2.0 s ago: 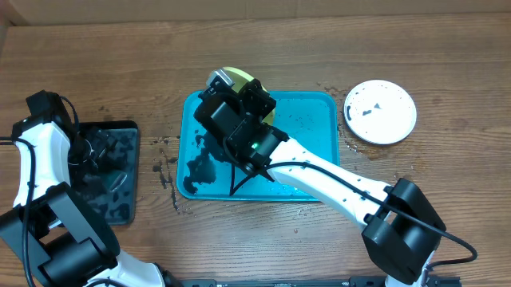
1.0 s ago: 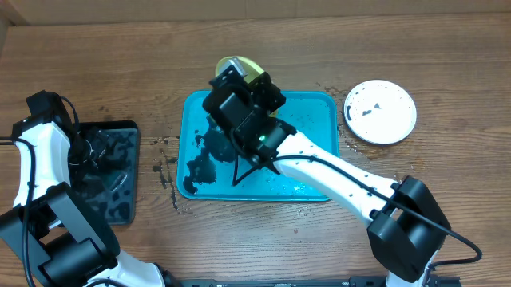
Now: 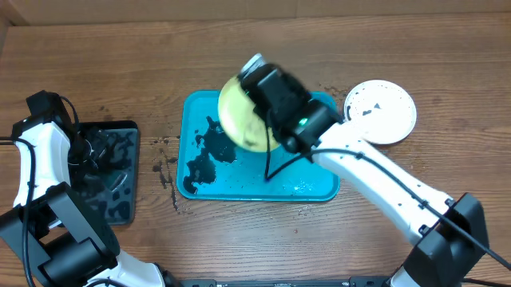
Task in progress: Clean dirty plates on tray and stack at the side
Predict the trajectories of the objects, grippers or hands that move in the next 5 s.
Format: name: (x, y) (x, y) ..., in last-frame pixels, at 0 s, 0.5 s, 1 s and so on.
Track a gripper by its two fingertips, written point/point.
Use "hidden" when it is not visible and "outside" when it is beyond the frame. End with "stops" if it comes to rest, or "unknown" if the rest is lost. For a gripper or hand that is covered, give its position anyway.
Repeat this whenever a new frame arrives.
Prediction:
yellow plate: (252, 112) (264, 91) (307, 56) (338, 61) (364, 75) (391, 89) (387, 98) (383, 106) (380, 111) stops
robot's right gripper: (277, 90)/(277, 90) (306, 66)/(306, 66) (345, 61)/(345, 61) (364, 67)/(364, 67) (383, 75)/(383, 75) (423, 113)/(423, 113) (401, 112)/(427, 136) (369, 53)/(406, 77) (370, 50)/(408, 74) (371, 57)/(410, 80) (351, 60)/(396, 76)

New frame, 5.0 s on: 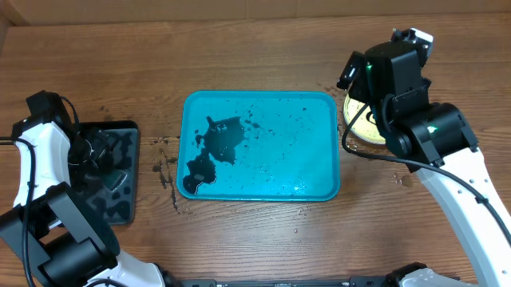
robot's right gripper: (351, 60)/(396, 76) (351, 59)/(397, 74) (351, 59)/(396, 74) (351, 62)/(397, 77) (357, 92)/(404, 103) (390, 91)/(438, 110) (397, 118)/(437, 138) (392, 147)/(428, 162) (395, 151)/(430, 163) (395, 153)/(431, 164) (390, 155)/(433, 162)

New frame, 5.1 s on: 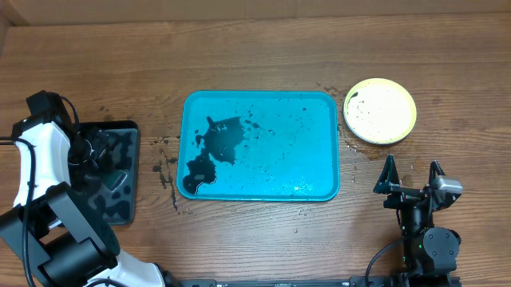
robot's left gripper: (85, 182)/(107, 150) (85, 182)/(107, 150) (85, 182)/(107, 150) (98, 186)/(124, 155) (122, 171)/(160, 156) (141, 168)/(179, 161) (153, 166)/(192, 166) (158, 169)/(197, 172) (149, 170)/(191, 171) (145, 169)/(188, 170) (144, 169)/(187, 170)

